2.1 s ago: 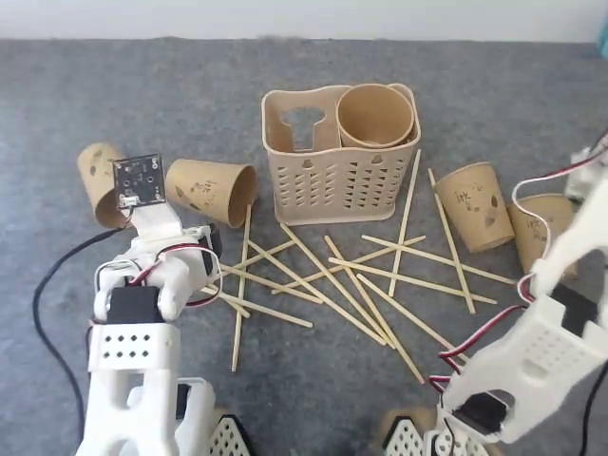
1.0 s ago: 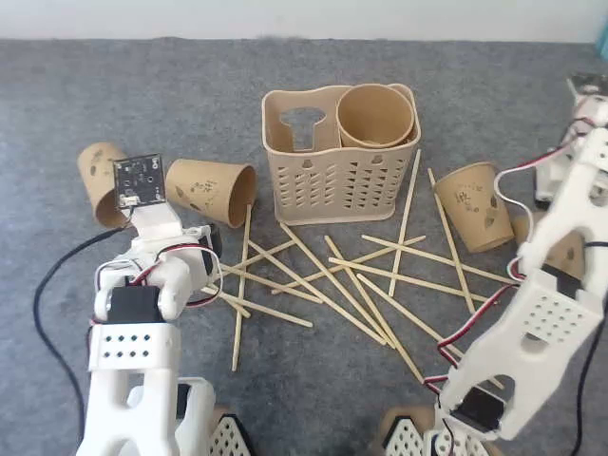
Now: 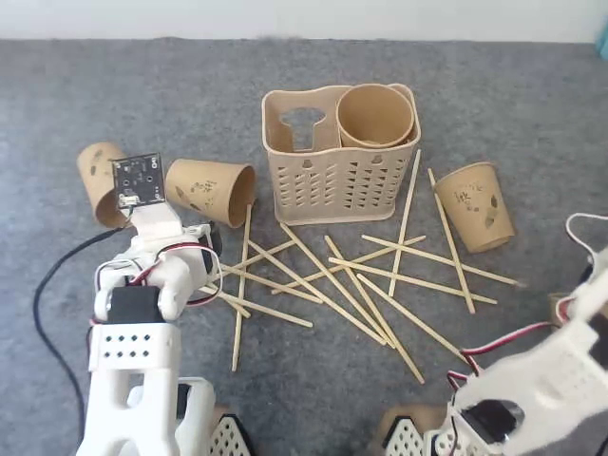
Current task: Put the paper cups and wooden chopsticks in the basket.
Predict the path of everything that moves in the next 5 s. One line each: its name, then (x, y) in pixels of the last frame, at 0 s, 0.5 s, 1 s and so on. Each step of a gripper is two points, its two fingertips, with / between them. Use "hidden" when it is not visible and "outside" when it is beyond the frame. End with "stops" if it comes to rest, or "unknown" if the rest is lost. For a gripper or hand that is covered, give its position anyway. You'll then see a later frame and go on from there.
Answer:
brown paper cup: (581, 318) (588, 348) (589, 384) (595, 391) (596, 390) (599, 388) (593, 324) (542, 222) (464, 135) (401, 90) (390, 104)
right gripper: (589, 296)/(597, 293) (602, 336)/(605, 332) outside outside outside outside outside (535, 175)/(545, 177) (489, 142)/(499, 143) (426, 101)/(436, 101) (413, 113)/(429, 113)

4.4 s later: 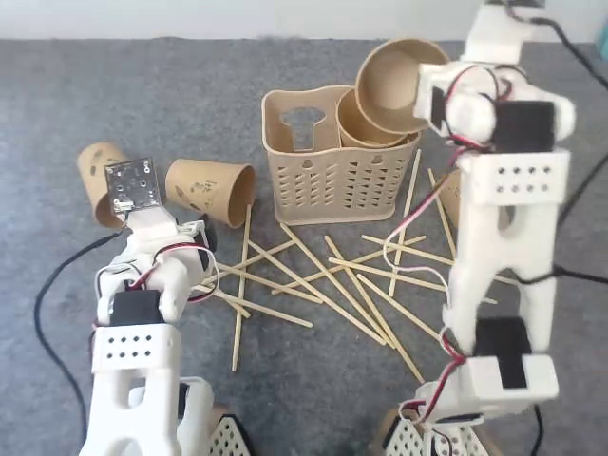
brown paper cup: (403, 87) (392, 101) (382, 115) (389, 112) (392, 110) (387, 112) (381, 115) (376, 117) stops
brown paper cup: (475, 206) (475, 206) (475, 206) (475, 206) (475, 206) (475, 206) (475, 206) (475, 206) (476, 208) (482, 215) (488, 222)
right gripper: (428, 99)/(438, 99) (416, 111)/(430, 111) (403, 123)/(422, 123) (420, 135)/(441, 135) (433, 189)/(454, 187) (423, 176)/(444, 175) (409, 144)/(430, 144) (413, 122)/(434, 123) (478, 143)/(497, 140) (484, 162)/(499, 157) (489, 181)/(501, 174)

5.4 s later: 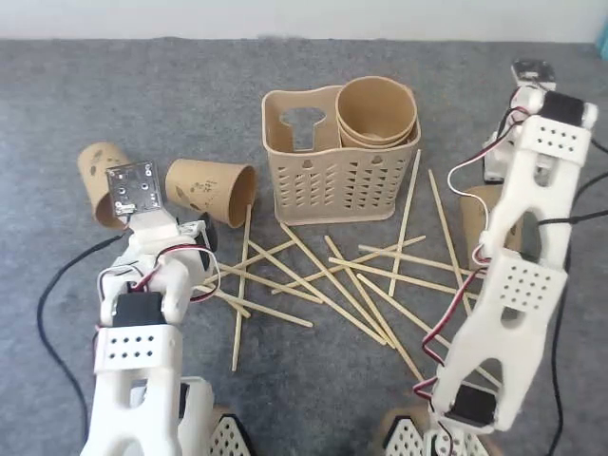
brown paper cup: (492, 228) (500, 252) (505, 275) (509, 290) (507, 284) (503, 258) (496, 200) (477, 131) (427, 80) (389, 77) (378, 91)
right gripper: (494, 197)/(503, 187) (510, 228)/(517, 222) (528, 262)/(536, 260) (541, 283)/(550, 282) (538, 278)/(546, 278) (533, 255)/(542, 255) (526, 204)/(535, 205) (507, 142)/(516, 144) (457, 96)/(466, 97) (419, 91)/(428, 91) (405, 99)/(421, 99)

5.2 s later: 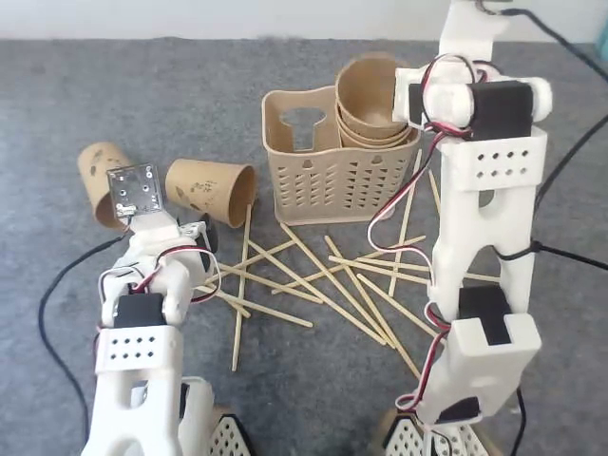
brown paper cup: (377, 98) (377, 110) stops
brown paper cup: (113, 185) (116, 185) (116, 185) (117, 184) (117, 184) (116, 183) (124, 185) (117, 166) (117, 168) (122, 159) (167, 113)
wooden chopstick: (228, 297) (228, 297) (228, 297) (228, 297) (228, 297) (228, 297) (228, 297) (225, 309) (239, 367) (245, 394) (245, 394)
wooden chopstick: (240, 273) (240, 273) (240, 273) (240, 273) (240, 273) (240, 273) (240, 273) (241, 294) (247, 337) stops
wooden chopstick: (215, 277) (215, 277) (215, 277) (215, 277) (215, 277) (215, 277) (215, 280) (231, 300) (257, 324) stops
left gripper: (203, 217)/(211, 219) (196, 217)/(203, 219) (155, 211)/(164, 214) (114, 205)/(124, 208) (92, 203)/(112, 200) (91, 204)/(116, 197) (100, 200)/(116, 197) (96, 177)/(104, 176) (89, 149)/(97, 146) (91, 133)/(100, 130) (133, 90)/(142, 87)
right gripper: (403, 103)/(423, 103) (447, 126)/(466, 128) (444, 196)/(459, 196) (441, 265)/(452, 264) (436, 294)/(446, 292) (434, 294)/(444, 293) (437, 293)/(447, 291) stops

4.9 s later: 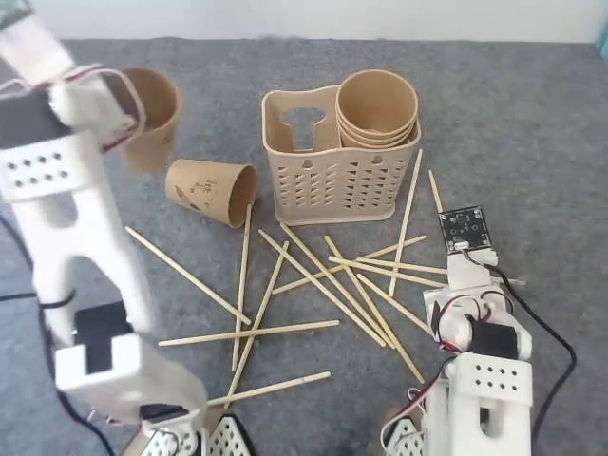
brown paper cup: (145, 119) (252, 88) (359, 57) (366, 74) (372, 92) (377, 105) stops
brown paper cup: (213, 191) (213, 191) (213, 191) (213, 191) (213, 191) (213, 191) (213, 191) (213, 191) (209, 189) (205, 185) (200, 182)
left gripper: (113, 93)/(122, 90) (214, 77)/(222, 76) (314, 62)/(323, 63) (301, 60)/(308, 67) (288, 58)/(294, 71) (263, 83)/(267, 99) (229, 168)/(238, 174) (223, 196)/(241, 200) (222, 199)/(241, 204) stops

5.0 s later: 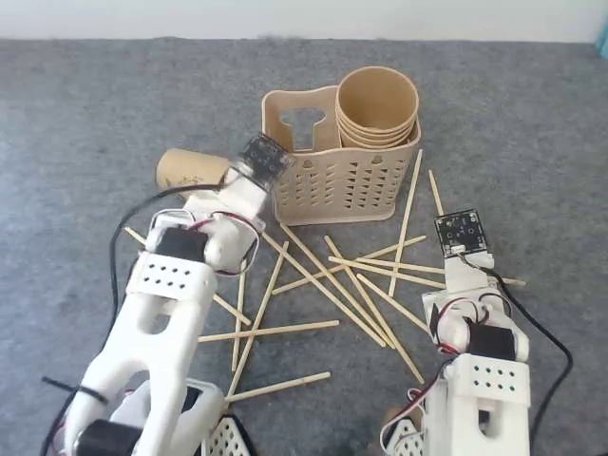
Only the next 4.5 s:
brown paper cup: (200, 182) (199, 178) (196, 175) (184, 183) (172, 191) (164, 196) (164, 196) (164, 196) (156, 171) (145, 139)
left gripper: (220, 197)/(237, 206) (218, 195)/(234, 202) (210, 191)/(226, 197) (175, 179)/(190, 183) (140, 168)/(154, 170) (122, 171)/(138, 171) (129, 193)/(149, 194) (137, 216)/(161, 217) (139, 185)/(159, 185) (139, 142)/(153, 140)

